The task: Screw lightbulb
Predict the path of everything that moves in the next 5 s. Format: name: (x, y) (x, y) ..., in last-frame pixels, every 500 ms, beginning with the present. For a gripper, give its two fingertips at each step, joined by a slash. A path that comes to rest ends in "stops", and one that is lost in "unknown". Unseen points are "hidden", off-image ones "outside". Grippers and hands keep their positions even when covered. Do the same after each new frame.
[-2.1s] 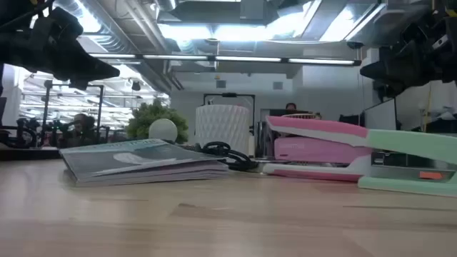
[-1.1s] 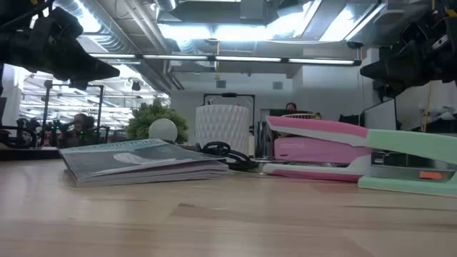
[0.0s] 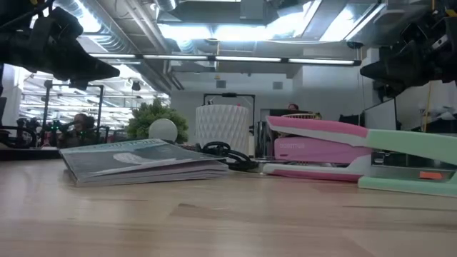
white textured pot: (222, 133) (222, 133) (222, 133) (222, 133) (222, 133) (222, 133) (222, 133) (227, 133) (254, 135) (269, 137) (268, 137)
robot's right gripper: (363, 71)/(362, 72) (359, 58)/(359, 59) (361, 45)/(357, 51) (350, 34)/(344, 45) (312, 41)/(310, 47) (259, 64)/(258, 62) (233, 99)/(229, 93) (237, 118)/(234, 113) (251, 120)/(251, 119) (266, 128)/(265, 127) (264, 126)/(263, 124)

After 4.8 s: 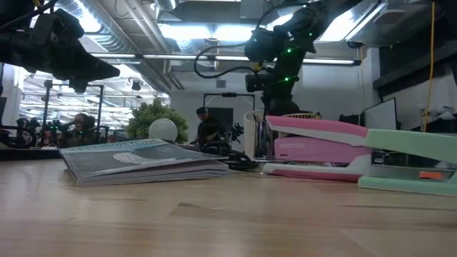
robot's left gripper: (118, 74)/(118, 74) (118, 74)/(118, 74) (118, 74)/(118, 74) (118, 74)/(118, 74) (118, 74)/(118, 74) (118, 74)/(118, 74) (118, 74)/(118, 74) (127, 34)/(127, 34) (155, 14)/(155, 14) (185, 46)/(185, 46) (150, 118)/(150, 118)
robot's right gripper: (264, 128)/(263, 126) (267, 125)/(266, 123) (266, 121)/(264, 118) (269, 116)/(268, 114) (270, 115)/(269, 113) (276, 116)/(273, 109) (280, 116)/(276, 107) (286, 67)/(284, 61) (304, 7)/(302, 9) (318, 13)/(314, 16) (324, 18)/(319, 21)

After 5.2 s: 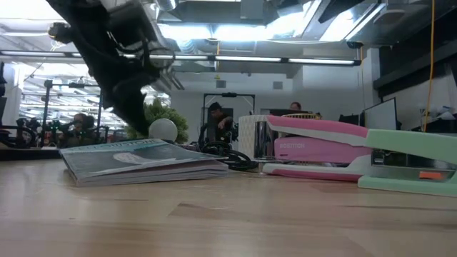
robot's left gripper: (146, 134)/(146, 134) (144, 142)/(144, 142) (145, 129)/(145, 129) (147, 123)/(147, 123) (138, 126)/(138, 126) (147, 123)/(147, 123) (149, 122)/(150, 122) (163, 116)/(165, 116) (161, 116)/(170, 114) (151, 121)/(161, 119) (148, 129)/(158, 127)

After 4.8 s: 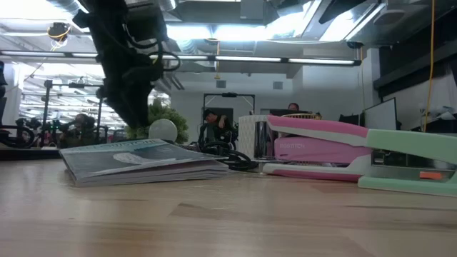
white light bulb: (163, 133) (165, 133) (180, 138) (191, 148) (191, 150) (191, 150) (191, 150) (192, 150) (193, 150) stops
small green plant: (157, 128) (157, 128) (157, 128) (164, 131) stops
robot's left gripper: (136, 127)/(146, 125) (151, 134)/(162, 132) (165, 144)/(174, 145) (169, 151)/(178, 154) (169, 153)/(178, 155) (169, 156)/(178, 156) (171, 156)/(176, 156) (171, 156)/(176, 156) (178, 151)/(186, 151) (178, 161)/(185, 161) (184, 160)/(189, 159)

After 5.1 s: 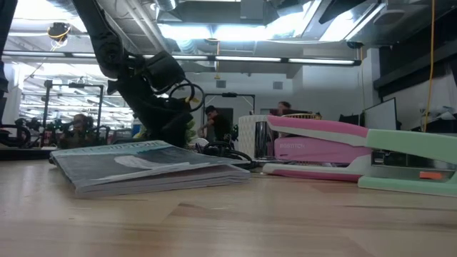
white light bulb: (196, 150) (196, 146) (203, 115) (219, 82) (229, 58) (241, 53) (265, 66) (271, 77) (266, 78) stops
robot's left gripper: (184, 160)/(189, 159) (186, 155)/(192, 154) (196, 125)/(202, 121) (214, 95)/(219, 87) (226, 66)/(229, 54) (233, 64)/(236, 52) (260, 88)/(265, 78) (265, 98)/(271, 91) stops
robot's right gripper: (324, 19)/(320, 22) (324, 19)/(319, 22) (324, 19)/(319, 22) (322, 18)/(319, 23) (316, 29)/(312, 37) (291, 48)/(286, 58) (278, 72)/(278, 80) (271, 72)/(271, 82) (269, 64)/(269, 76) (266, 47)/(266, 58) (280, 26)/(279, 38)

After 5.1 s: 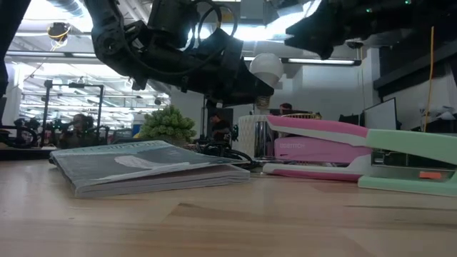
white light bulb: (266, 78) (269, 91) (269, 99) (271, 99) (272, 99) (271, 99) (268, 99) stops
robot's left gripper: (266, 98)/(272, 92) (270, 111)/(276, 106) (270, 121)/(277, 117) (271, 120)/(276, 118) (270, 121)/(276, 120) (270, 122)/(275, 121) (269, 124)/(275, 122) (269, 123)/(276, 120) (269, 121)/(278, 118) (262, 117)/(272, 114) (261, 115)/(271, 112)
robot's right gripper: (287, 30)/(286, 41) (277, 63)/(277, 72) (270, 73)/(271, 82) (272, 70)/(272, 79) (267, 60)/(267, 69) (280, 70)/(282, 77) (271, 78)/(273, 84) (268, 81)/(270, 88) stops

